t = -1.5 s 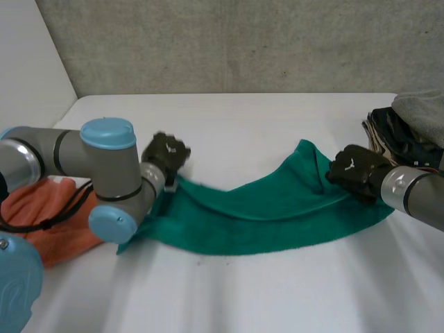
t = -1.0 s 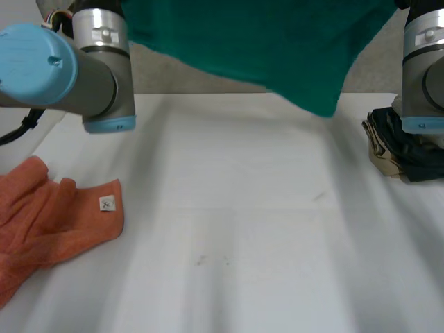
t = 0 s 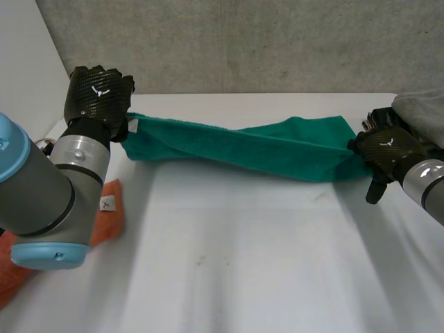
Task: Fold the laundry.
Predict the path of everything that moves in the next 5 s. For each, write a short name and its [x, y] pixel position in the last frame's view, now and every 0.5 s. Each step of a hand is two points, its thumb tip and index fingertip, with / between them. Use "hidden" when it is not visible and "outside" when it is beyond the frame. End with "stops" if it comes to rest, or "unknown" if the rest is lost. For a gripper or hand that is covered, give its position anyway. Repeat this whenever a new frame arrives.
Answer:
green towel: [248, 149] [250, 153] [252, 158] [253, 160] [267, 193] [268, 200] [270, 190] [271, 180] [268, 176] [345, 196] [281, 186]
left robot hand: [123, 135]/[130, 112] [121, 139]/[127, 118] [118, 143]/[124, 123] [116, 146]/[122, 127] [106, 210]/[115, 194] [135, 198]/[144, 181] [141, 192]/[152, 160] [147, 186]/[160, 138] [151, 191]/[164, 139] [133, 195]/[149, 134] [132, 194]/[147, 130]
right robot hand: [372, 200]/[351, 146] [363, 204]/[348, 154] [355, 208]/[346, 162] [361, 190]/[359, 175] [425, 236]/[400, 210] [400, 208]/[375, 187] [396, 204]/[375, 174] [393, 200]/[375, 161] [384, 206]/[370, 167] outside [236, 196]/[219, 179]

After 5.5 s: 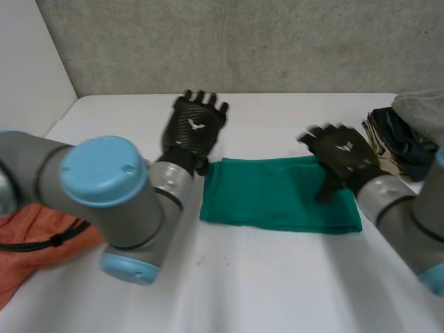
green towel: [280, 195] [286, 191] [248, 194] [248, 195] [248, 195] [248, 195] [248, 193] [247, 191] [246, 190] [246, 186] [248, 180]
left robot hand: [203, 171]/[225, 105] [207, 203]/[225, 149] [171, 184]/[183, 120] [194, 199]/[208, 142] [217, 215]/[232, 164] [227, 165]/[264, 100] [230, 187]/[271, 124] [229, 189]/[270, 126] [229, 190]/[269, 127] [227, 190]/[267, 127] [223, 188]/[263, 125]
right robot hand: [320, 198]/[301, 139] [359, 201]/[344, 175] [250, 210]/[216, 160] [271, 208]/[245, 159] [292, 205]/[275, 157] [259, 230]/[241, 169] [255, 223]/[234, 170] [256, 219]/[237, 171] [256, 215]/[239, 173] [259, 208]/[242, 171] [262, 200]/[246, 166]

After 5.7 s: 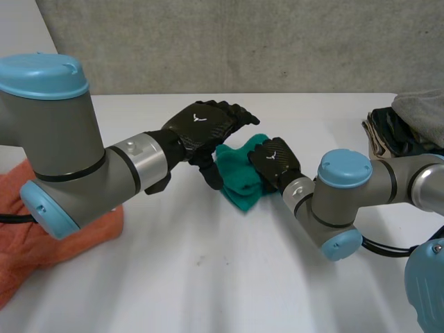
green towel: [250, 172] [339, 139] [429, 106] [426, 110] stops
orange towel: [45, 223] [45, 223] [45, 223] [45, 223] [45, 223] [59, 207] [114, 178] [225, 195] [232, 183] [240, 171] [235, 175]
left robot hand: [219, 186]/[257, 122] [217, 182]/[255, 116] [216, 178]/[253, 110] [200, 165]/[232, 92] [114, 166]/[134, 96] [50, 171]/[64, 127] [131, 122]/[140, 89] [227, 212]/[244, 145] [190, 193]/[203, 148] [153, 174]/[163, 151] [132, 172]/[140, 152]
right robot hand: [267, 187]/[250, 159] outside outside outside outside [313, 222]/[284, 161] [330, 220]/[304, 160] [341, 205]/[317, 147] [330, 182]/[306, 138] [319, 160]/[295, 129] [320, 163]/[301, 131]

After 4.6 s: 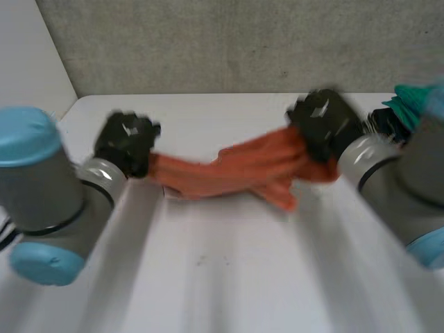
orange towel: [241, 169] [233, 176] [225, 184] [220, 191] [242, 197] [266, 205] [255, 119] [236, 119] [227, 174] [226, 183] [227, 181]
left robot hand: [146, 170]/[155, 151] [128, 172]/[137, 153] [111, 174]/[119, 154] [109, 179]/[117, 149] [159, 193]/[171, 150] [169, 188]/[177, 169] [129, 78]/[136, 64] [130, 116]/[137, 100] [130, 185]/[140, 154] [127, 189]/[138, 153] [135, 193]/[145, 165]
right robot hand: [316, 155]/[293, 128] [321, 165]/[304, 132] [325, 174]/[315, 136] [326, 181]/[322, 145] [331, 184]/[325, 165] [363, 197]/[344, 174] [385, 92]/[370, 72] [356, 123]/[343, 103] [346, 209]/[329, 184] [355, 220]/[336, 194] [354, 222]/[335, 196]

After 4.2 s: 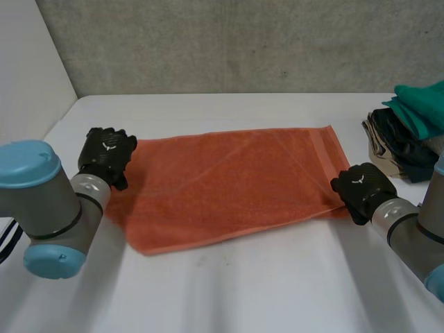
orange towel: [225, 185] [226, 182] [227, 180] [230, 181] [239, 198] [232, 113] [222, 170] [225, 177] [225, 178] [228, 178] [224, 180]
left robot hand: [123, 186]/[133, 145] [130, 191]/[141, 158] [138, 195]/[148, 170] [139, 202]/[150, 183] [113, 216]/[127, 196] [132, 90]/[140, 69] [137, 188]/[147, 166] [105, 220]/[115, 178] [142, 216]/[148, 186] [160, 203]/[166, 184] [116, 205]/[124, 181]
right robot hand: [355, 219]/[337, 192] [354, 221]/[336, 194] [354, 223]/[335, 197] [360, 221]/[339, 194] [397, 200]/[364, 175] [369, 67]/[358, 43] [338, 197]/[321, 171] [341, 205]/[324, 178] [341, 212]/[323, 184] [338, 219]/[320, 191] [349, 219]/[328, 193]

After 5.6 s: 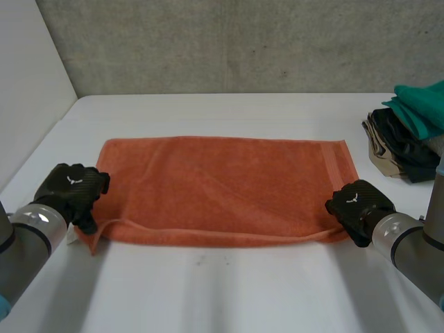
orange towel: [221, 190] [221, 190] [224, 193] [229, 196] [231, 197] [233, 198] [239, 202] [240, 197] [234, 184] [233, 184] [226, 182]
left robot hand: [90, 230]/[105, 189] [96, 231]/[105, 204] [99, 238]/[108, 206] [101, 245]/[111, 207] [101, 244]/[110, 211] [98, 232]/[105, 213] [95, 218]/[105, 198] [110, 190]/[121, 168] [138, 154]/[147, 126] [93, 185]/[109, 133] [89, 163]/[97, 115]
right robot hand: [359, 242]/[332, 214] [359, 242]/[332, 214] [361, 255]/[338, 219] [363, 269]/[344, 225] [366, 263]/[353, 227] [374, 239]/[364, 221] [392, 226]/[372, 203] [382, 193]/[363, 166] [348, 150]/[338, 117] [365, 230]/[345, 175] [366, 229]/[349, 174]

